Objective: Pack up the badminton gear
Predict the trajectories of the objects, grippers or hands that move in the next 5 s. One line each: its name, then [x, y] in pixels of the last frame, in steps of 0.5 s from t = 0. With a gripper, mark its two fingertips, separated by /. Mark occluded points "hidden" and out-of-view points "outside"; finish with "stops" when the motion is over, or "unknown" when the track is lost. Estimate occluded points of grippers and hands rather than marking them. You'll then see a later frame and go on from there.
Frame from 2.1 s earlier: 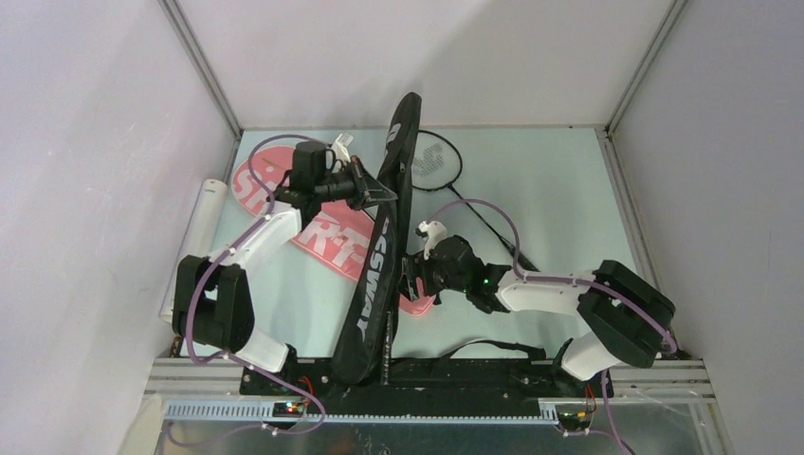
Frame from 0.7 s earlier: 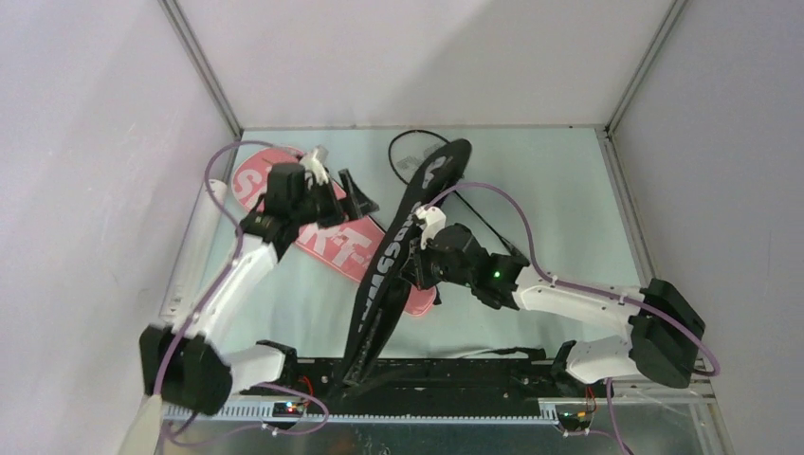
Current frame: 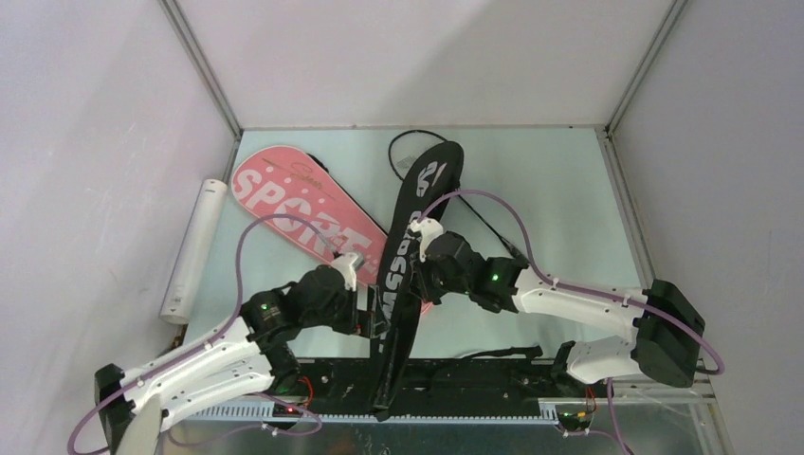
black racket bag: [407, 258] [407, 259] [408, 262] [410, 270] [396, 264] [381, 256] [363, 246] [362, 248] [364, 240] [360, 236] [355, 236]
black badminton racket: [467, 205] [467, 205] [467, 205] [467, 205] [467, 205] [467, 205] [467, 205] [467, 204] [465, 200] [455, 221] [436, 246]
robot's left gripper: [360, 318]/[390, 324] [369, 317]/[397, 325] [354, 331]/[387, 342] [354, 317]/[389, 327] [385, 260]/[388, 261] [359, 242]/[359, 242] [345, 228]/[345, 228] [353, 228]/[353, 228] [353, 217]/[353, 217] [345, 208]/[345, 208] [332, 217]/[332, 217]
robot's right gripper: [410, 287]/[410, 287] [408, 291]/[408, 291] [409, 292]/[409, 292] [411, 290]/[411, 290] [415, 289]/[415, 289] [431, 276]/[457, 255] [488, 232]/[517, 221] [502, 246]/[517, 240] [506, 241]/[507, 240] [491, 249]/[492, 248] [453, 303]/[455, 302]

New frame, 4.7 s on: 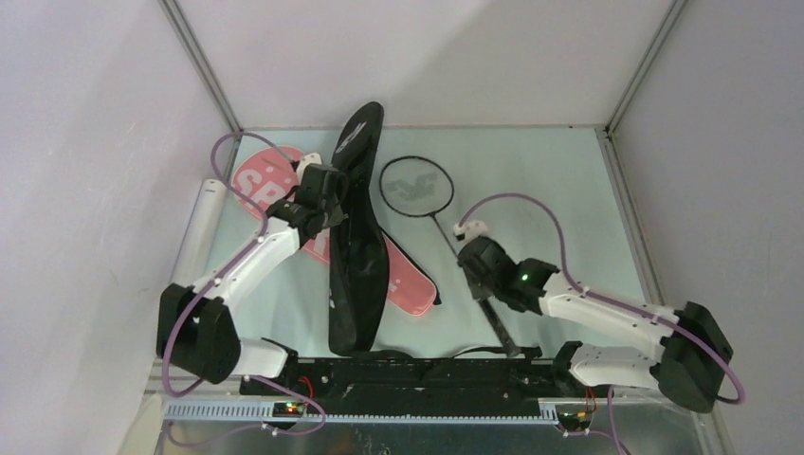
black badminton racket: [447, 243] [425, 250] [418, 245] [423, 242] [456, 248] [455, 249] [455, 249] [449, 247] [460, 244] [434, 261] [431, 255]
robot's left gripper: [334, 214]/[334, 214] [332, 219]/[332, 219] [332, 218]/[332, 218] [332, 220]/[332, 220] [331, 219]/[331, 219] [334, 219]/[334, 219] [336, 219]/[336, 219] [336, 219]/[336, 219] [349, 212]/[349, 212] [359, 210]/[359, 210] [356, 216]/[356, 216]
robot's right gripper: [473, 282]/[474, 281] [437, 296]/[454, 291] [412, 255]/[426, 251] [428, 241]/[428, 241] [441, 237]/[441, 237] [427, 267]/[449, 262] [439, 277]/[471, 275] [448, 279]/[448, 279] [469, 268]/[469, 268] [449, 292]/[449, 292] [420, 296]/[426, 295]

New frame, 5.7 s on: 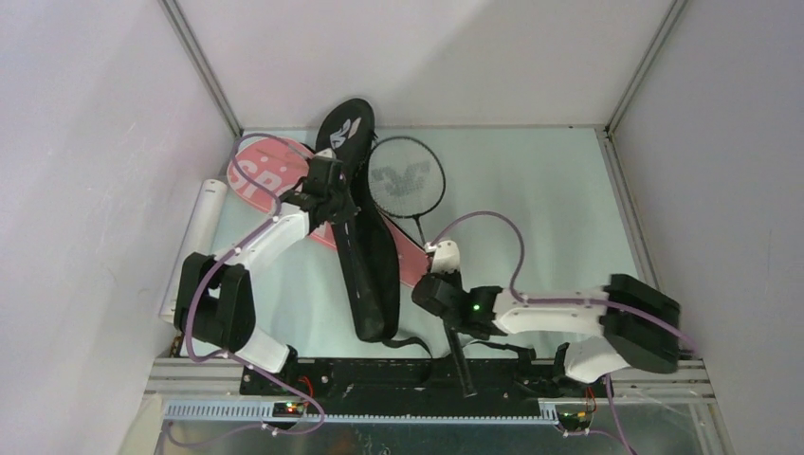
black racket bag: [361, 222] [362, 224] [363, 226] [358, 237] [360, 237] [374, 230] [398, 235] [394, 240] [390, 243] [386, 236] [386, 232]
black badminton racket: [426, 248] [442, 253] [423, 264] [400, 259] [385, 249] [380, 234] hidden hidden [392, 240] [387, 235] [383, 231]
robot's left gripper: [355, 211]/[355, 211] [355, 212]/[355, 212] [358, 213]/[358, 213] [372, 232]/[372, 232] [385, 241]/[385, 241] [401, 236]/[401, 236] [399, 238]/[399, 238] [384, 246]/[384, 246] [383, 248]/[383, 248] [372, 247]/[373, 247] [388, 251]/[389, 251]
robot's right gripper: [435, 284]/[435, 284] [459, 292]/[460, 292] [449, 299]/[449, 299] [414, 283]/[415, 283] [399, 273]/[399, 273] [401, 240]/[401, 240] [397, 235]/[410, 231] [402, 232]/[435, 220] [423, 300]/[450, 285] [433, 289]/[433, 289] [459, 228]/[459, 228]

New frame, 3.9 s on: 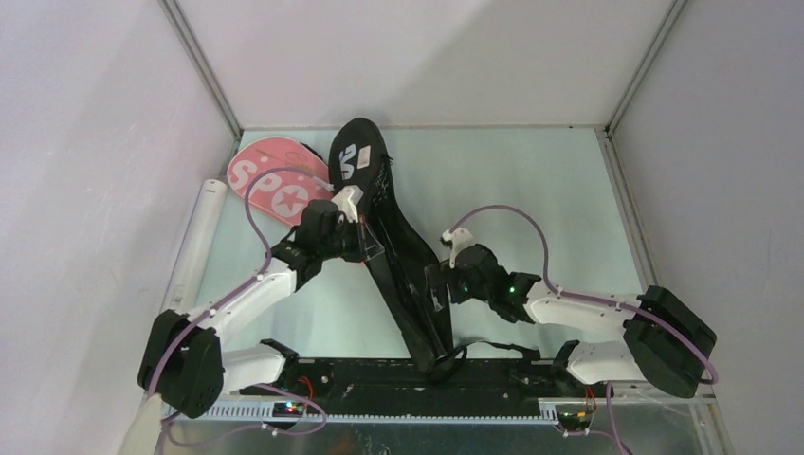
black racket bag: [391, 244] [387, 237] [383, 230] [401, 240] [397, 270] [402, 276] [411, 272] [412, 269] stops
robot's left gripper: [383, 248]/[383, 248] [377, 248]/[377, 248] [379, 246]/[379, 246] [394, 234]/[420, 261] [323, 175]/[330, 222] [324, 268]/[317, 310] [351, 293]/[346, 332] [371, 280]/[369, 319] [374, 273]/[371, 312] [393, 274]/[390, 313] [405, 297]/[399, 337]
robot's right gripper: [426, 294]/[455, 279] [432, 294]/[432, 294] [450, 229]/[450, 229] [478, 234]/[478, 234] [486, 239]/[486, 239] [500, 229]/[500, 229] [498, 222]/[498, 222] [498, 217]/[498, 217] [503, 209]/[503, 209] [498, 210]/[498, 210] [493, 212]/[493, 212]

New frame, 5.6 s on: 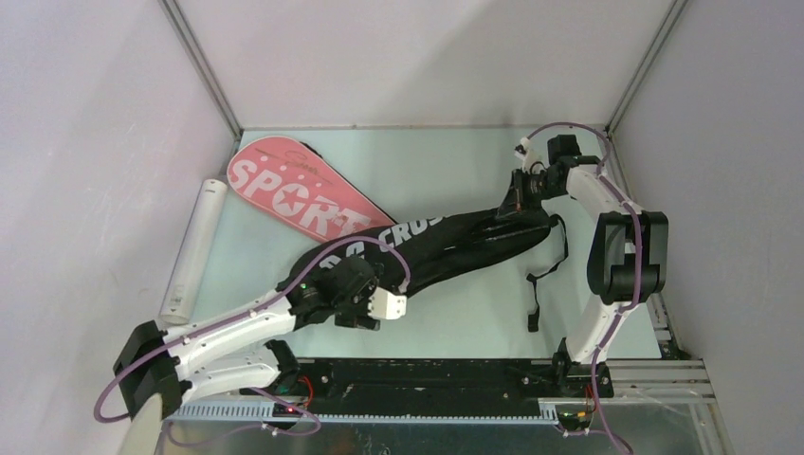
black racket bag: [411, 255] [422, 249] [433, 244] [446, 234] [457, 224] [459, 220] [460, 223] [463, 225] [468, 231] [471, 255] [465, 253]
black badminton racket: hidden hidden [437, 236] [446, 232] [457, 223] [459, 220] [460, 223] [463, 225] [468, 231] [471, 255] [465, 253]
pink racket bag: [319, 206] [321, 201] [322, 196] [324, 194] [329, 194] [330, 195] [330, 195] [332, 195] [336, 195] [343, 197] [343, 197]
robot's left gripper: [360, 271]/[358, 309] [349, 256]/[349, 257] [360, 254]/[360, 255] [371, 261]/[371, 261] [382, 256]/[382, 257] [381, 254]/[381, 255] [382, 256]/[383, 257] [383, 256]/[383, 256] [389, 255]/[389, 256] [392, 268]/[392, 268] [390, 263]/[390, 264]
robot's right gripper: [497, 215]/[497, 215] [505, 214]/[505, 214] [475, 203]/[503, 187] [430, 269]/[457, 251] [399, 263]/[423, 237] [389, 256]/[414, 233] [386, 250]/[408, 230] [405, 243]/[406, 242] [417, 248]/[417, 248] [426, 266]/[426, 266] [412, 281]/[423, 261]

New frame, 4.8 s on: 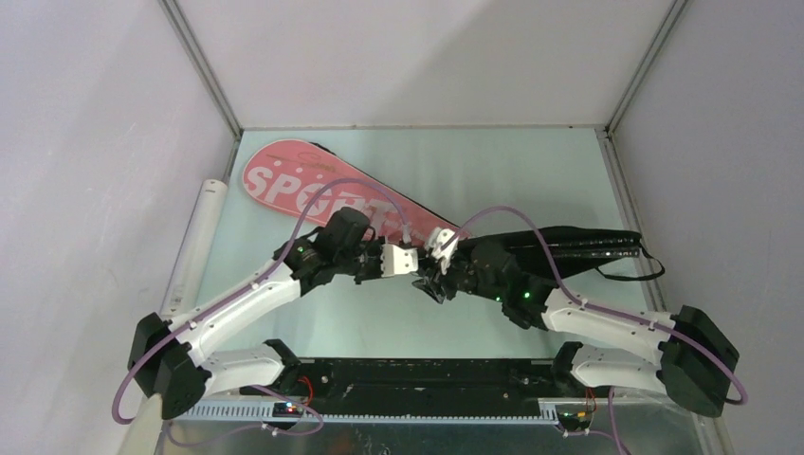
black racket bag: [465, 254] [464, 252] [463, 250] [462, 248] [456, 249] [455, 249] [454, 245] stops
robot's right gripper: [414, 281]/[422, 265] [414, 273]/[430, 252] [403, 261]/[418, 243] [404, 255]/[413, 246] [422, 251]/[422, 251] [430, 274]/[445, 258] [416, 286]/[427, 276] [405, 262]/[416, 254] [402, 254]/[407, 251] [402, 251]/[402, 251] [452, 248]/[452, 248]

